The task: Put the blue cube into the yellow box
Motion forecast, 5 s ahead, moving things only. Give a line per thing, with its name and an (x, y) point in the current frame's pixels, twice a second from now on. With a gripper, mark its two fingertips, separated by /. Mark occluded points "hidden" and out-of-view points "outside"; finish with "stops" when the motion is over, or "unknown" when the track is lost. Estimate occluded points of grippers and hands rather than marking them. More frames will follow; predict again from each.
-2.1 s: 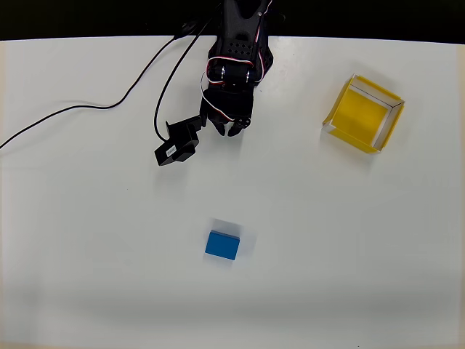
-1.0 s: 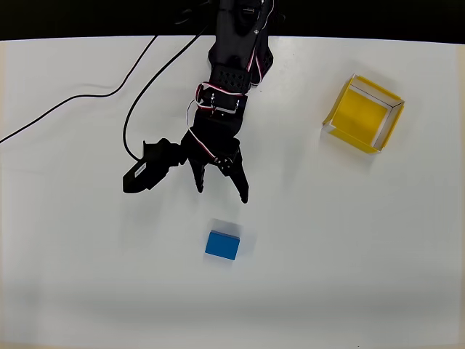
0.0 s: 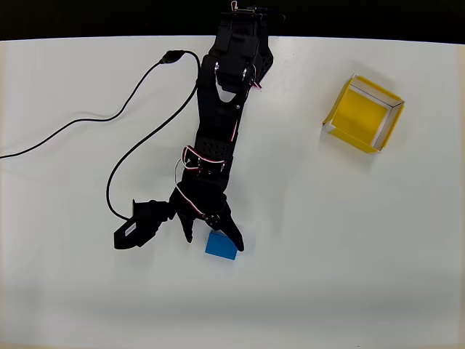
blue cube: (222, 245) (222, 245) (221, 248) (219, 251) (216, 255) (208, 271) (201, 282) (201, 282) (201, 282) (198, 282) (196, 278)
gripper: (192, 241)/(235, 257) (192, 247)/(234, 263) (205, 251)/(246, 262) (206, 247)/(239, 255) (202, 250)/(232, 256) (201, 250)/(227, 254) (197, 249)/(232, 254) (182, 266)/(222, 275) (178, 279)/(216, 287) (182, 284)/(207, 288) (183, 285)/(202, 288)

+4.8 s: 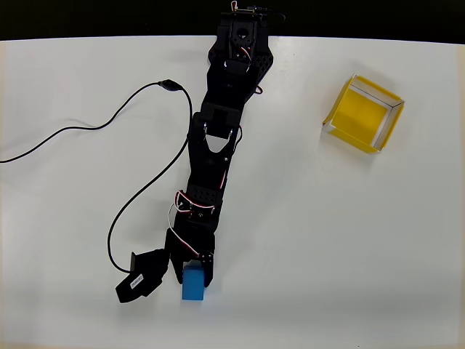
blue cube: (193, 283) (201, 270) (249, 249) (308, 200) (358, 155) (371, 127) (369, 119) (370, 116) stops
gripper: (183, 285)/(202, 288) (190, 273)/(208, 276) (239, 252)/(259, 252) (312, 214)/(332, 207) (349, 157)/(367, 146) (360, 131)/(375, 118) (361, 124)/(377, 110) (367, 125)/(391, 104) (354, 188)/(364, 181) (260, 201)/(262, 201) (233, 183)/(234, 183)

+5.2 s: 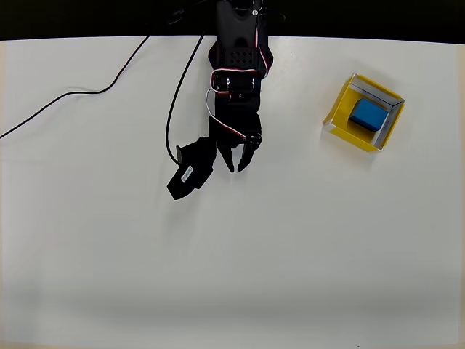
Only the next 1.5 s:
gripper: (234, 171)/(234, 171) (229, 137)/(229, 137) (226, 135)/(226, 135) (226, 135)/(226, 135)

